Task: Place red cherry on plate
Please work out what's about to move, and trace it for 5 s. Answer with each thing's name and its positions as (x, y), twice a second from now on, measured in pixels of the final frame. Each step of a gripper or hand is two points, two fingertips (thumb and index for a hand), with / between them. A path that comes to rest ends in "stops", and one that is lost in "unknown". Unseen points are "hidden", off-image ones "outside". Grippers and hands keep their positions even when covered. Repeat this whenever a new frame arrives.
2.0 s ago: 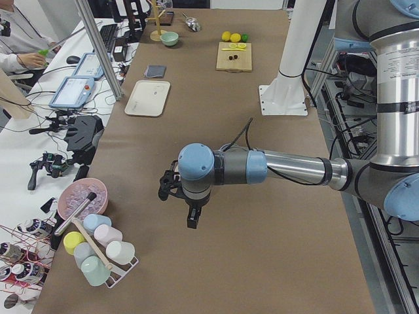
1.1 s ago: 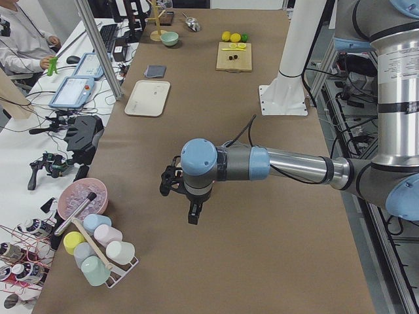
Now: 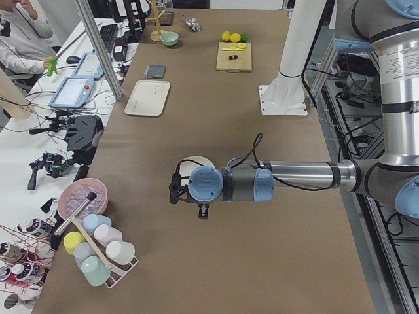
round cream plate: (196, 173) (196, 173) (196, 173) (196, 173) (196, 173) (196, 173) (196, 173) (196, 173) (196, 173) (196, 173) (197, 156)
robot's left gripper: (204, 209)/(206, 184) (196, 200)/(199, 177) (178, 196)/(182, 174) (174, 195)/(179, 175) (177, 193)/(182, 173) (180, 196)/(185, 177) (184, 197)/(189, 179) (185, 197)/(190, 179) (187, 198)/(192, 183) (190, 193)/(190, 191) (191, 189)/(191, 188)

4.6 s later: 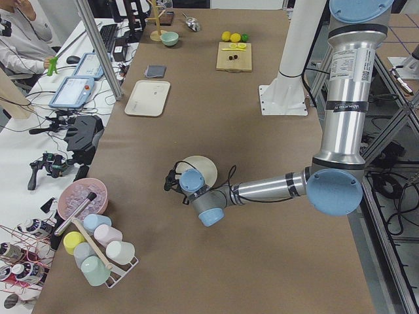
round cream plate: (196, 173) (197, 150) (197, 125) (194, 96) (197, 86) (204, 87) (211, 89) (214, 93) stops
robot's left gripper: (190, 193)/(190, 193) (191, 182)/(192, 181) (192, 143)/(192, 142) (190, 108)/(190, 107) (196, 96)/(196, 95) (205, 99)/(205, 98) (213, 102)/(213, 101) (216, 104)/(216, 104) (214, 107)/(214, 106) (213, 112)/(213, 101) (207, 117)/(207, 103)

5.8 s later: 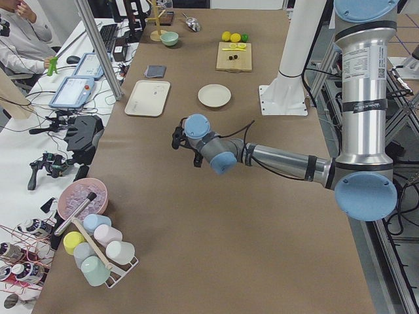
hand on the left: (50, 58)/(54, 60) (50, 58)/(54, 60) (48, 52)/(51, 55) (39, 33)/(43, 37) (26, 20)/(30, 22) (13, 7)/(17, 7) (11, 2)/(15, 2) (14, 2)/(18, 2) (18, 2)/(21, 3) (25, 4)/(29, 6) (34, 12)/(39, 14)
hand on the right: (16, 9)/(18, 4) (17, 9)/(18, 4) (22, 11)/(23, 6) (37, 18)/(37, 15) (43, 29)/(46, 29) (50, 41)/(54, 43) (52, 44)/(57, 48) (52, 44)/(57, 48) (52, 44)/(57, 48) (51, 44)/(56, 46) (50, 42)/(54, 44)
robot's left gripper: (200, 163)/(204, 144) (193, 196)/(197, 175) (194, 207)/(197, 184) (195, 204)/(197, 181) stops
robot's right gripper: outside outside (212, 4)/outside (214, 27)/(214, 20) (223, 41)/(222, 34) (227, 52)/(226, 46) (230, 56)/(229, 49) (233, 59)/(232, 52) (234, 60)/(234, 56) (235, 58)/(234, 57) (232, 52)/(232, 51)

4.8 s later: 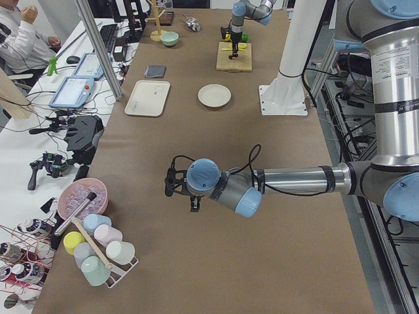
dark red cherry pair: (233, 56) (227, 44) (222, 37) (220, 42) (221, 57) (222, 72) (222, 81) (221, 91) (221, 94) stops
hand on the left: (30, 7)/(34, 8) (40, 20)/(44, 22) (47, 29)/(52, 33) (49, 31)/(54, 34) (50, 32)/(55, 35) (51, 32)/(55, 35) (51, 31)/(55, 34) (51, 29)/(54, 33) (51, 30)/(56, 33) (53, 31)/(58, 34) (53, 32)/(58, 36)
robot's right gripper: (234, 57)/(234, 56) (229, 43)/(229, 43) (222, 32)/(222, 32) (220, 37)/(220, 36) (221, 56)/(221, 55) (223, 74)/(223, 73) (224, 81)/(224, 79) (221, 90)/(222, 88) (219, 94)/(219, 91) (217, 95)/(219, 86) (214, 82)/(216, 73)

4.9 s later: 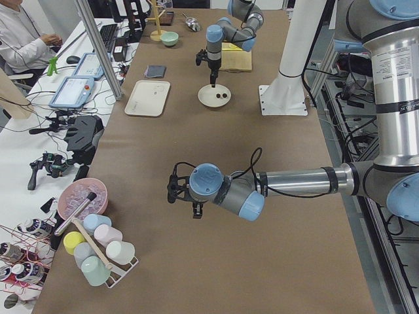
hand on the left: (55, 34)/(60, 38) (43, 23)/(48, 26) (32, 12)/(36, 13) (20, 1)/(25, 1) (29, 22)/(33, 23) (41, 46)/(44, 48) (48, 61)/(52, 64) stops
hand on the right: (52, 42)/(58, 44) (54, 44)/(58, 46) (55, 45)/(59, 48) (56, 47)/(60, 50) (56, 47)/(60, 50) (56, 47)/(60, 50) (56, 47)/(60, 50) (56, 47)/(60, 50) (56, 47)/(60, 50) (56, 50)/(60, 52) (56, 52)/(60, 53)
robot's left gripper: (196, 210)/(198, 188) (197, 211)/(199, 188) (199, 215)/(202, 192) (197, 194)/(200, 171) (202, 164)/(204, 143) (208, 174)/(209, 153) (214, 185)/(214, 164) (195, 207)/(194, 185) (186, 222)/(186, 198) (183, 223)/(183, 200) (181, 218)/(181, 195)
robot's right gripper: (214, 87)/(216, 77) (211, 53)/(212, 45) (208, 30)/(208, 22) (211, 12)/(210, 6) (216, 6)/outside (220, 7)/(219, 1) (223, 1)/outside outside outside (209, 0)/outside (208, 3)/outside

